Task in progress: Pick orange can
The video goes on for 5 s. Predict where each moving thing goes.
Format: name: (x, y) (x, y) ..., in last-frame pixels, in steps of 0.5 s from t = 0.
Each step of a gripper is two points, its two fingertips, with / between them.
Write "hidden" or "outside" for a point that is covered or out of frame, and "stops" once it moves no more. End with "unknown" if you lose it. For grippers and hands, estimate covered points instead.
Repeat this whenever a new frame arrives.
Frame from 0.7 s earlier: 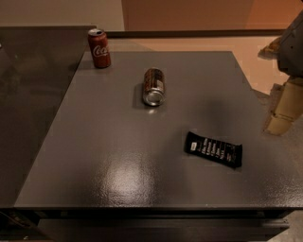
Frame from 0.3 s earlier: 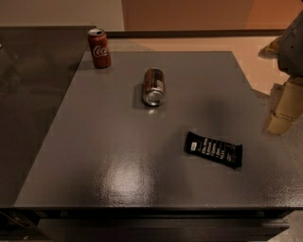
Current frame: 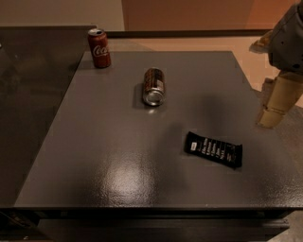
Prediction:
orange can: (154, 87) (154, 87) (154, 87) (154, 87) (154, 87) (154, 87) (154, 87) (154, 87) (156, 86) (157, 78) (160, 62)
robot gripper: (250, 50)/(262, 126) (222, 39)/(242, 113) (189, 34)/(220, 102) (163, 40)/(205, 98) (145, 49)/(196, 96) (132, 60)/(191, 94) (125, 71)/(188, 93) (132, 87)/(179, 96) (141, 93)/(169, 96) (142, 84)/(170, 88) (144, 67)/(174, 73)

